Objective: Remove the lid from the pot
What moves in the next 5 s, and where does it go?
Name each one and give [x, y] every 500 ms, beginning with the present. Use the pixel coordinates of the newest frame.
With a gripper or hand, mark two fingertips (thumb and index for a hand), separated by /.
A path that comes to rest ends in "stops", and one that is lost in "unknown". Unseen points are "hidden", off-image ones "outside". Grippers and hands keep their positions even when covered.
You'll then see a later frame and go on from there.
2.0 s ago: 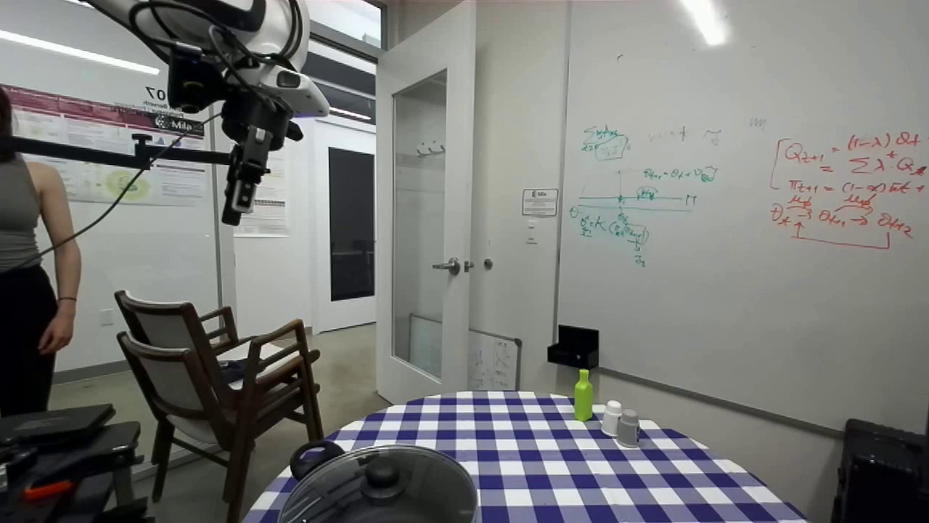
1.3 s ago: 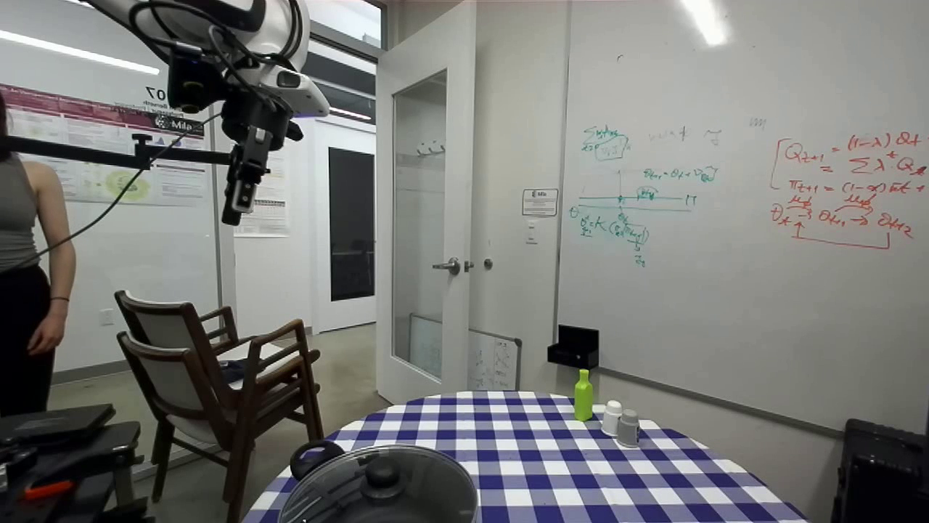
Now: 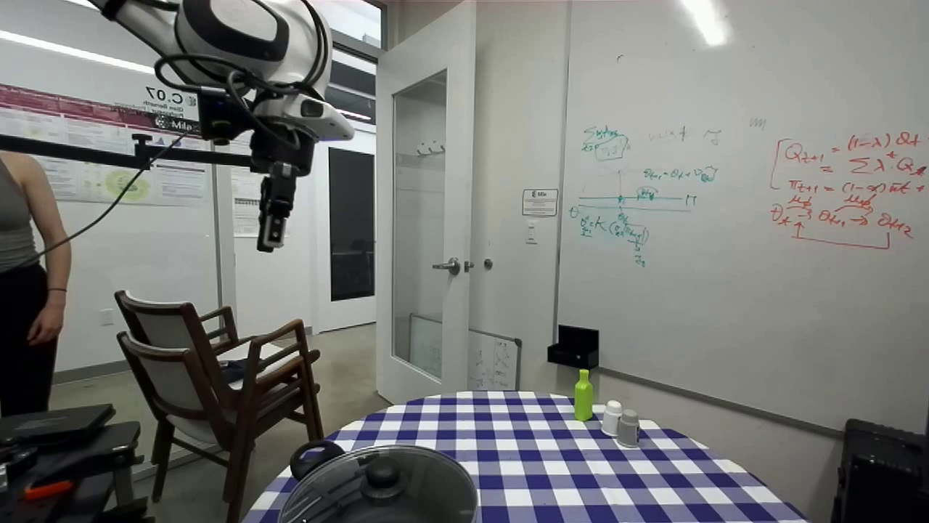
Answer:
glass lid with black knob: [379, 497] [379, 497] [379, 497] [379, 497] [379, 497] [379, 497] [379, 497] [379, 497] [379, 497] [379, 497] [387, 480]
human hand on the right: [28, 336]/[29, 344] [21, 330]/[23, 339] [15, 324]/[18, 333] [9, 320]/[12, 329] stops
gripper: [275, 246]/[267, 252] [308, 315]/[305, 308] [316, 376]/[322, 355] [333, 421]/[339, 391] [377, 441]/[376, 410] [406, 467]/[400, 439] [389, 490]/[384, 460] [379, 495]/[377, 461] [379, 493]/[379, 455] [377, 495]/[378, 471] [380, 490]/[380, 469]

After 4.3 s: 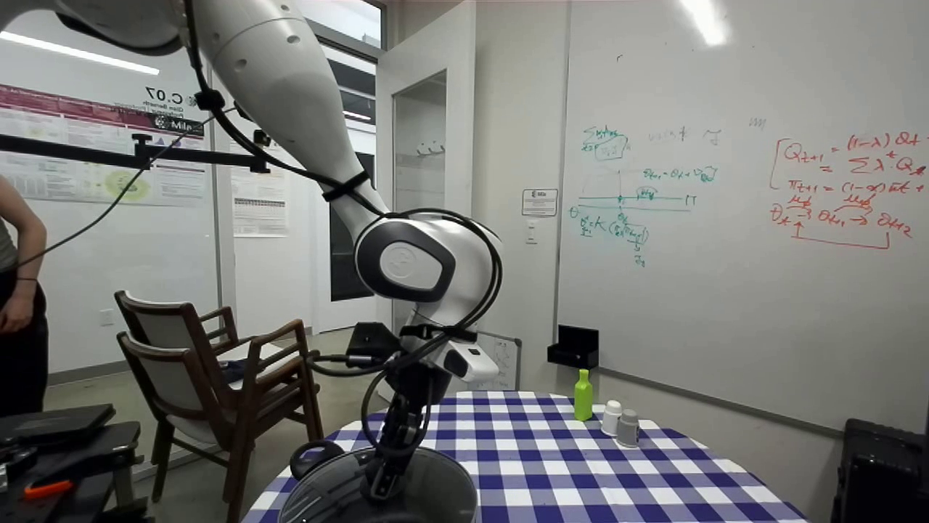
glass lid with black knob: [379, 497] [383, 488] [394, 463] [394, 439] [369, 416] [344, 394] [356, 394] [386, 406] [417, 418] [417, 435] [416, 441]
human hand on the left: outside outside outside [17, 273]/[22, 282] [65, 279]/[72, 286] [112, 284]/[121, 291] [120, 299]/[130, 304] [108, 317]/[118, 321] [96, 336]/[106, 338] [86, 339]/[98, 342] outside
human hand on the right: [0, 323]/[3, 333] [5, 323]/[6, 332] [10, 327]/[11, 336] [12, 330]/[13, 339] [7, 331]/[8, 341] [3, 331]/[3, 342] [5, 334]/[7, 344] [11, 338]/[15, 346] [17, 341]/[23, 347] stops
gripper: [378, 498]/[379, 466] [379, 491]/[379, 470] [387, 474]/[385, 456] [403, 401]/[393, 395] [352, 372]/[337, 373] [336, 365]/[322, 366] [359, 376]/[347, 375] [391, 387]/[380, 385] [423, 404]/[411, 399] [425, 425]/[412, 417] [424, 429]/[411, 420]

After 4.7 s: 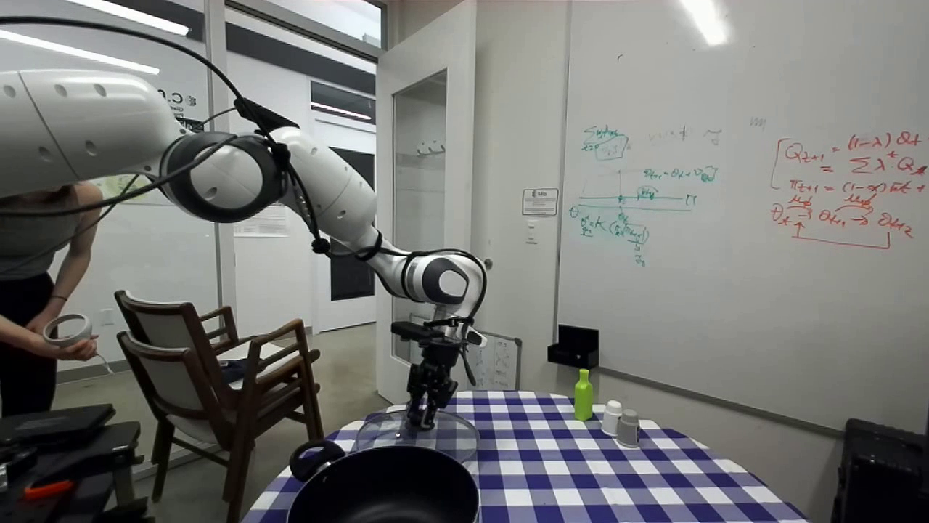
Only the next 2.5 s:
gripper: [424, 428]/[412, 420] [426, 426]/[409, 415] [445, 383]/[419, 372] [472, 320]/[443, 312] [462, 301]/[430, 295] [412, 298]/[383, 294]

